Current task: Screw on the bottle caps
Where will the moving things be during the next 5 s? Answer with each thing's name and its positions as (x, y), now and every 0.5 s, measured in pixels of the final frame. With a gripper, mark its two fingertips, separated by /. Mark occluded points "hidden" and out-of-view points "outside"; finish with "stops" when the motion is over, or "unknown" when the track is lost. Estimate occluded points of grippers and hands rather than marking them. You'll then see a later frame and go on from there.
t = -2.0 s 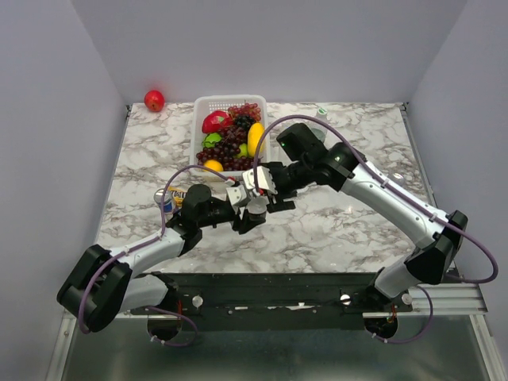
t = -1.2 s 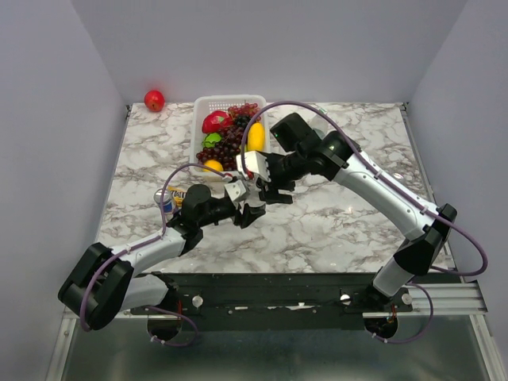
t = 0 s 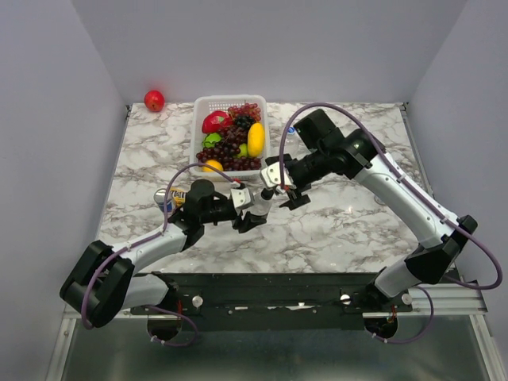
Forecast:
small clear bottle with black cap: (261, 206) (261, 207) (261, 206) (261, 205) (262, 206) (264, 210) (264, 210) (264, 210) (264, 209) (252, 197) (249, 189)
robot's left gripper: (263, 203)/(267, 220) (266, 201)/(269, 219) (266, 199)/(271, 217) (265, 197)/(271, 213) (262, 205)/(266, 222) (263, 206)/(265, 224) (263, 206)/(265, 225) (263, 207)/(264, 225) (263, 206)/(265, 224) (245, 189)/(254, 205) (245, 184)/(254, 199)
robot's right gripper: (279, 206)/(266, 180) (276, 212)/(261, 187) (279, 211)/(265, 187) (275, 207)/(267, 182) (282, 204)/(272, 177) (284, 207)/(272, 189) (284, 210)/(273, 195) (280, 206)/(272, 196) (278, 205)/(272, 197) (264, 184)/(266, 179) (265, 178)/(269, 171)

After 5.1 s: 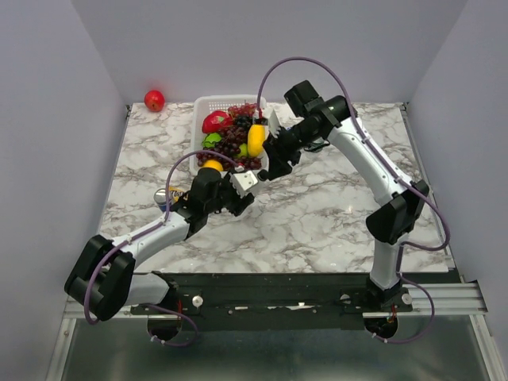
small clear bottle with black cap: (249, 188) (264, 190) (264, 193) (262, 190) (262, 186) (268, 172) (273, 170) (295, 173) (318, 169) (324, 154) (322, 157)
robot's left gripper: (245, 185)/(255, 200) (260, 190)/(264, 207) (263, 191)/(266, 209) (262, 188)/(266, 205) (263, 184)/(268, 200) (264, 174)/(275, 186) (273, 178)/(284, 187) (264, 174)/(280, 192) (248, 181)/(264, 199) (237, 179)/(253, 196) (234, 179)/(251, 196)
robot's right gripper: (268, 179)/(272, 169) (280, 189)/(278, 168) (269, 184)/(266, 165) (271, 185)/(269, 171) (269, 178)/(268, 169) (265, 159)/(269, 155) (270, 152)/(276, 149) (287, 155)/(294, 151) (323, 152)/(330, 148) (322, 140)/(328, 136) (320, 145)/(326, 141)

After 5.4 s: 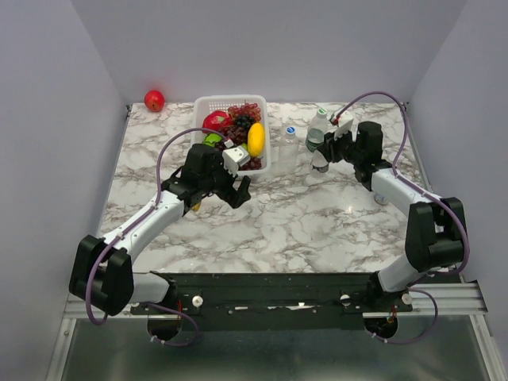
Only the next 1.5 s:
robot's right gripper: (319, 147)/(326, 142) (317, 148)/(327, 142) (318, 147)/(331, 139) (336, 142)/(362, 131)

